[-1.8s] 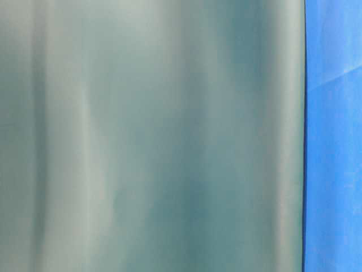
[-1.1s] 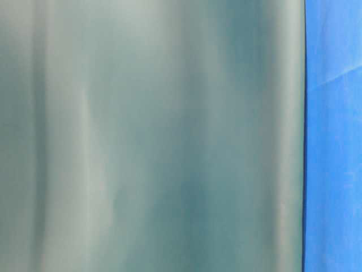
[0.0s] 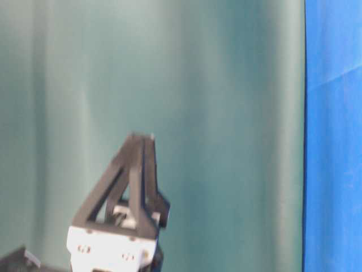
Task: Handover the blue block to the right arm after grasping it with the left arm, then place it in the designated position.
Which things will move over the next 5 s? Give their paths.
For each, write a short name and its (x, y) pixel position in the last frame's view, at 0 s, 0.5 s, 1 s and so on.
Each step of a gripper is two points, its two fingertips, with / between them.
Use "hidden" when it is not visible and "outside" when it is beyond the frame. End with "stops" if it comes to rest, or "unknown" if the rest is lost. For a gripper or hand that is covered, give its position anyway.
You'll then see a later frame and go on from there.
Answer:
robot's left gripper: (135, 143)/(119, 144) (166, 120)/(158, 113) (231, 126)/(241, 123) (236, 129)/(248, 126) (234, 126)/(246, 122) (234, 126)/(246, 122) (234, 125)/(246, 121) (292, 119)/(320, 114) (359, 122)/outside outside outside

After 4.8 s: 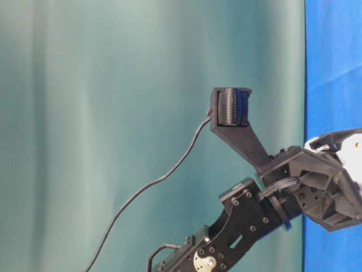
blue block: hidden hidden (337, 140) (273, 142) (209, 144) (172, 145) (173, 146) (173, 147) (159, 151) (138, 157) (136, 164)
robot's left gripper: outside outside (323, 127)/(342, 124) (217, 126)/(220, 124) (176, 134)/(174, 133) (176, 133)/(174, 133) (176, 134)/(174, 133) (178, 135)/(176, 135) (168, 141)/(165, 141) (133, 150)/(124, 151) (130, 154)/(121, 156)

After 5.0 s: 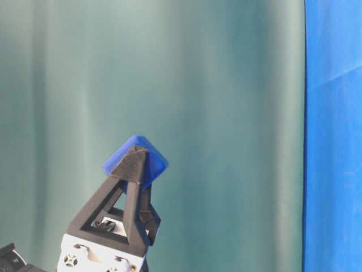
robot's right gripper: outside outside outside outside outside outside outside outside (134, 71)/(56, 87) (134, 159)/(53, 171) (134, 169)/(62, 181)

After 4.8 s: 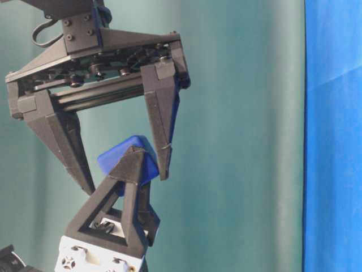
blue block: (129, 164) (131, 165) (134, 165) (138, 142) (143, 113) (130, 53) (139, 34) (148, 28) (137, 27) (127, 27) (127, 27)
robot's right gripper: (131, 169)/(50, 180) (135, 169)/(98, 179) (134, 169)/(98, 179) (136, 169)/(100, 178) (144, 135)/(108, 146) (128, 53)/(93, 64) (145, 42)/(114, 56) (128, 35)/(122, 49) (95, 37)/(107, 47) stops

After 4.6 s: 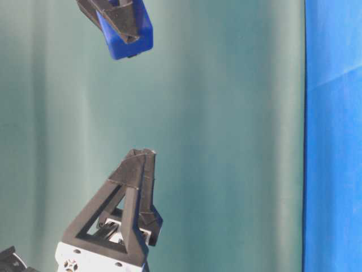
blue block: (126, 27) (128, 27) (130, 26) (132, 26) (147, 19) (162, 13) (193, 20) (265, 71) (349, 129) hidden hidden
robot's right gripper: (95, 37)/(107, 47) (95, 37)/(106, 47) (95, 37)/(106, 47) (104, 35)/(115, 45) (141, 19)/(149, 30) (143, 19)/(151, 29) (172, 28)/(177, 38) (238, 97)/(236, 101) (332, 167)/(323, 161) (360, 185)/(351, 175) outside/(360, 173)

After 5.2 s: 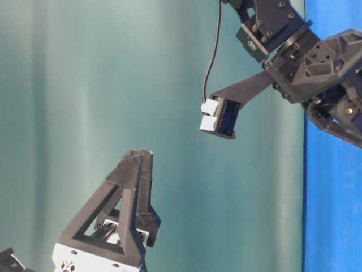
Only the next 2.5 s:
robot's right gripper: outside/(361, 173) outside/(355, 171) (325, 179)/(316, 161) (208, 120)/(222, 115) (129, 54)/(157, 62) (112, 47)/(143, 58)

